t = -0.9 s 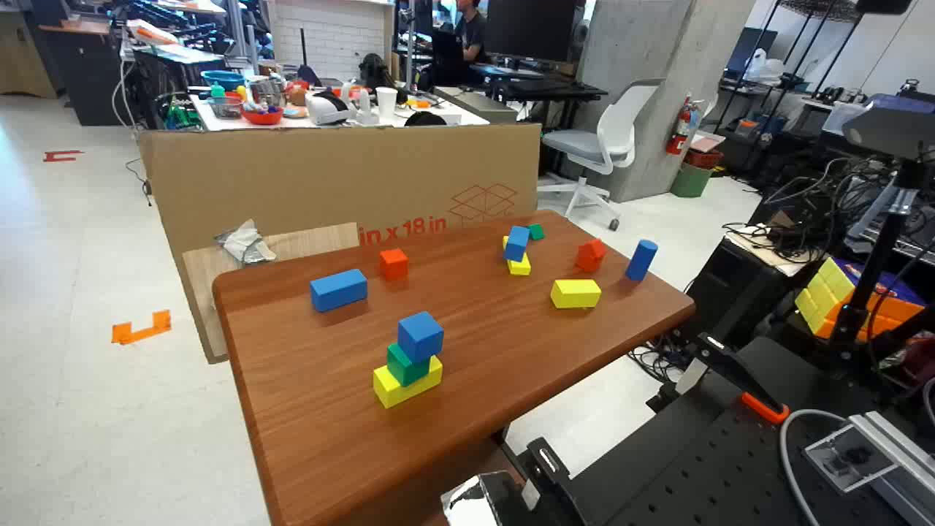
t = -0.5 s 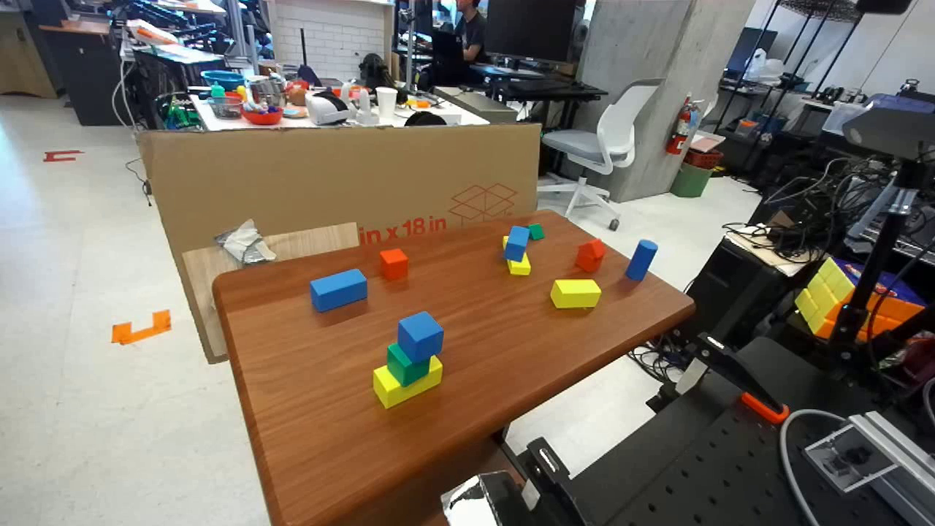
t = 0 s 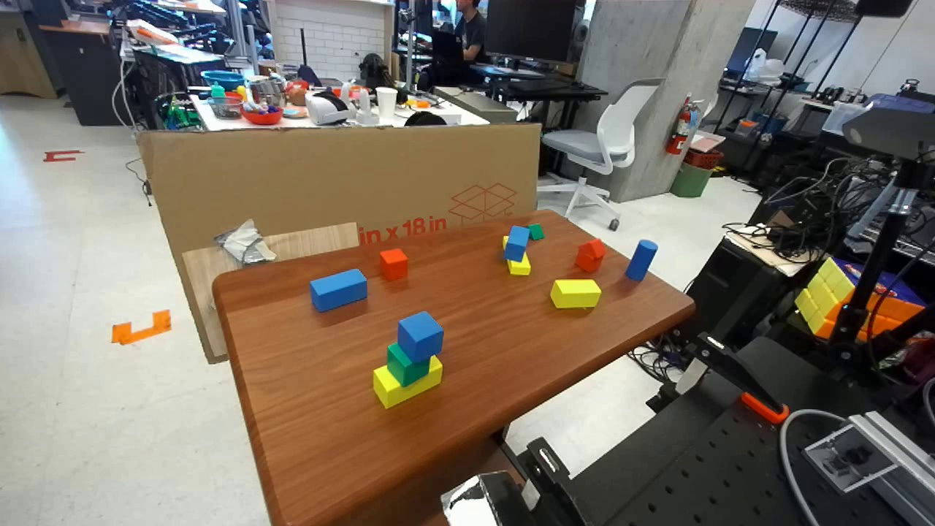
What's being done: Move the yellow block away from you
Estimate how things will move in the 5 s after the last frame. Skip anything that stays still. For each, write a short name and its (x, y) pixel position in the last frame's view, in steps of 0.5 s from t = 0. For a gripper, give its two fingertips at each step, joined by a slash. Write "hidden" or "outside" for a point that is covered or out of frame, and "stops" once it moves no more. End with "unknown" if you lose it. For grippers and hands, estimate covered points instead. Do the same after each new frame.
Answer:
yellow rectangular block: (576, 294) (576, 294) (576, 294) (576, 294) (576, 294) (576, 294) (576, 294) (576, 294) (570, 294) (554, 281) (533, 259)
gripper: (881, 13)/outside (756, 70)/(705, 51) (668, 163)/(609, 156) (647, 202)/(588, 198) (632, 235)/(574, 233) (617, 254)/(562, 253) (611, 268)/(557, 270) (608, 283)/(555, 287) (588, 288)/(538, 293) (573, 288)/(537, 291) (551, 262)/(514, 263)

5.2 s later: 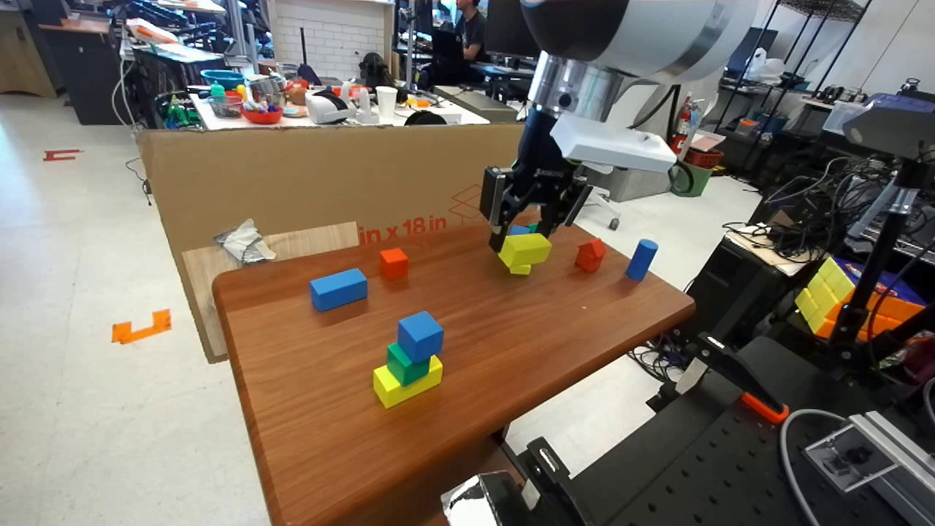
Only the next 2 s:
yellow rectangular block: (524, 250) (505, 256) (493, 277) (488, 286) (488, 286)
gripper: (534, 249)/(497, 250) (513, 253)/(477, 256) (501, 277)/(466, 281) (501, 280)/(462, 286) (509, 261)/(457, 266)

